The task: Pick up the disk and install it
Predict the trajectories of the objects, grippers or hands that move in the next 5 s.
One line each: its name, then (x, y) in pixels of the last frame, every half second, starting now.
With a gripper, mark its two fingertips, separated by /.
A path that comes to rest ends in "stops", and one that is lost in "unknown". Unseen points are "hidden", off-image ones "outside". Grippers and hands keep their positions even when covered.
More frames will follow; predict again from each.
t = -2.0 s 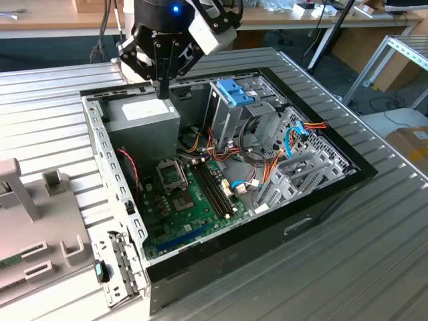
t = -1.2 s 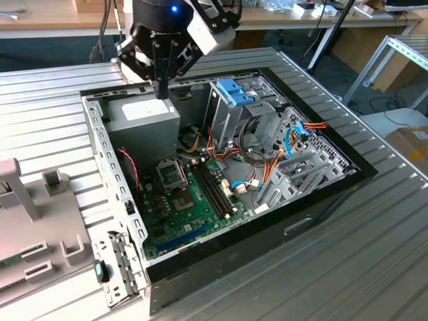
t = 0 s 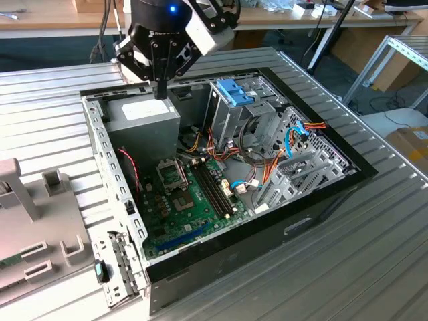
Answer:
gripper: (160, 97)/(160, 97) (159, 97)/(159, 97) (158, 97)/(158, 97) (156, 98)/(155, 98) (151, 98)/(150, 99) (147, 99)/(146, 99) (143, 100)/(143, 100) (141, 100)/(140, 100) (138, 101)/(137, 101) (135, 101)/(135, 101) (131, 102)/(130, 102)

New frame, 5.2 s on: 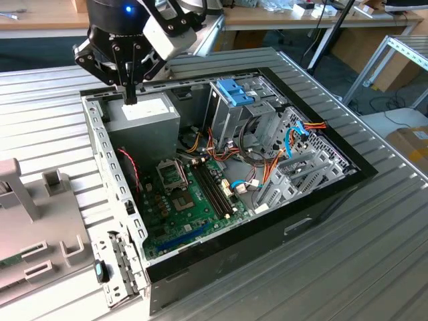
gripper: (130, 102)/(130, 102) (128, 103)/(127, 103) (125, 103)/(124, 103) (121, 104)/(121, 104) (118, 104)/(117, 104) (116, 105)/(115, 105) (112, 105)/(112, 105) (110, 106)/(110, 106) (106, 106)/(106, 106) (103, 107)/(103, 107) (99, 108)/(98, 108)

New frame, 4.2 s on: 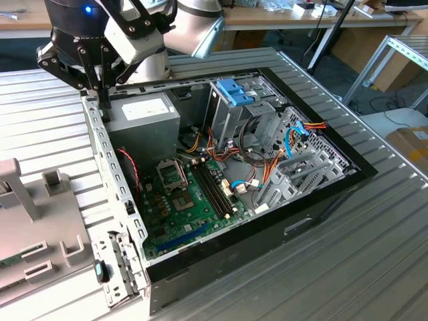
gripper: (105, 107)/(104, 107) (102, 107)/(101, 107) (97, 108)/(97, 108) (93, 109)/(93, 109) (91, 109)/(90, 109) (87, 110)/(87, 110) (85, 110)/(84, 110) (80, 111)/(80, 111) (75, 112)/(75, 112) (71, 113)/(71, 113) (68, 113)/(68, 113)

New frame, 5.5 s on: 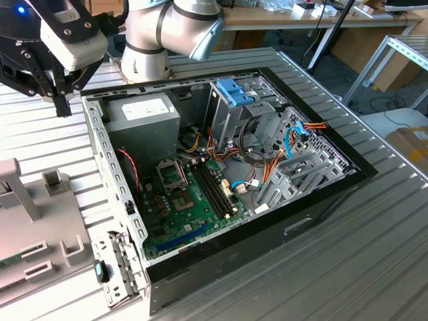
gripper: (65, 114)/(64, 114) (60, 115)/(60, 115) (55, 116)/(55, 116) (46, 118)/(45, 118) (35, 120)/(34, 120) (26, 121)/(26, 121) (21, 122)/(20, 122) (10, 124)/(10, 124) (5, 125)/(4, 125) (1, 126)/(1, 126) outside

